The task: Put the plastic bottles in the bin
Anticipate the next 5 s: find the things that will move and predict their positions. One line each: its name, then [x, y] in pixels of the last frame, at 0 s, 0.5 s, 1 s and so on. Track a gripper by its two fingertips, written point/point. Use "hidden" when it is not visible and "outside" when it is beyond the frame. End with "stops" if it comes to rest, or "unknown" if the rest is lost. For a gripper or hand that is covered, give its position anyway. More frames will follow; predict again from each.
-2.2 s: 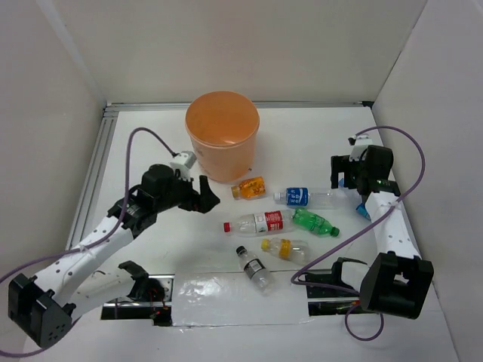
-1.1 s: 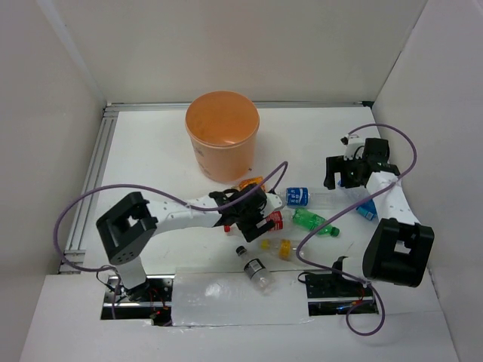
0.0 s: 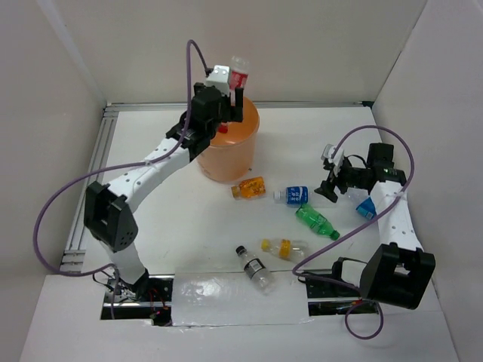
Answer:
clear bottle with red label: [233, 94] [227, 117] [222, 127] stops
blue-label bottle with white cap: [306, 196] [305, 197] [304, 181] [254, 132] [217, 111] [235, 141] stops
small bottle with black cap: [256, 270] [256, 270] [256, 270] [256, 270] [256, 271] [261, 254] [257, 166] [217, 139] hidden [209, 148] [209, 148]
green bottle: [317, 222] [317, 222] [317, 222] [317, 222] [317, 222] [317, 222] [317, 222] [317, 222] [317, 222] [313, 187] [249, 135]
robot's left gripper: [215, 100]/[241, 103] [214, 130]/[242, 133] [219, 241]/[241, 229] [237, 249]/[261, 237] [237, 263]/[261, 253] [246, 267]/[264, 263] [252, 144]/[272, 139] [195, 112]/[218, 106] [232, 146]/[259, 163] [253, 218]/[263, 245] [277, 240]/[277, 268]
robot's right gripper: [315, 190]/[323, 169] [307, 205]/[308, 183] [306, 200]/[305, 187] [264, 111]/[268, 93] [208, 125]/[213, 101] [292, 121]/[300, 112] [312, 205]/[324, 189] [313, 215]/[324, 198] [308, 228]/[315, 211] [306, 206]/[310, 196] [240, 97]/[244, 80]

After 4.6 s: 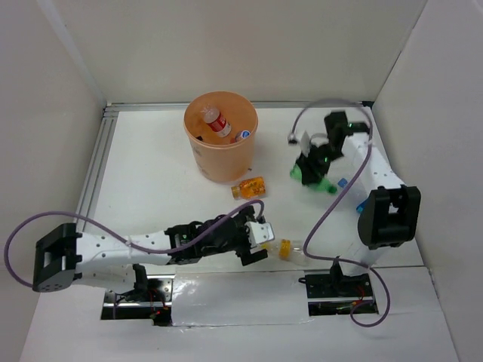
green bottle: [312, 179] [236, 126] [204, 131] [207, 145] [208, 146] hidden [208, 146] hidden hidden hidden hidden
clear bottle with yellow cap: [286, 249] [286, 249] [285, 244] [281, 214] [228, 125] [220, 128] [223, 140] stops
blue-label bottle with blue cap: [368, 205] [368, 205] [368, 205] [368, 205] [366, 205] [366, 185] [309, 111] [237, 108] [211, 126] stops
small orange bottle: [249, 189] [249, 189] [249, 189] [249, 189] [249, 189] [249, 189] [249, 189] [249, 189] hidden hidden [226, 104]
robot's left gripper: [259, 221]/[267, 249] [279, 240]/[278, 267] [289, 241]/[288, 262] [279, 217]/[282, 230] [209, 89]/[223, 92] [205, 116]/[227, 115] [253, 145]/[268, 169] [248, 177]/[256, 201] [253, 177]/[261, 198] [254, 183]/[260, 197] [221, 89]/[239, 98]
robot's right gripper: [303, 184]/[307, 173] [226, 99]/[230, 83] [249, 111]/[262, 95] [343, 172]/[364, 160] [343, 199]/[360, 188] [349, 196]/[352, 193] [292, 94]/[296, 86] [207, 82]/[209, 74] [247, 99]/[256, 84] [308, 134]/[321, 120] [315, 182]/[332, 172]

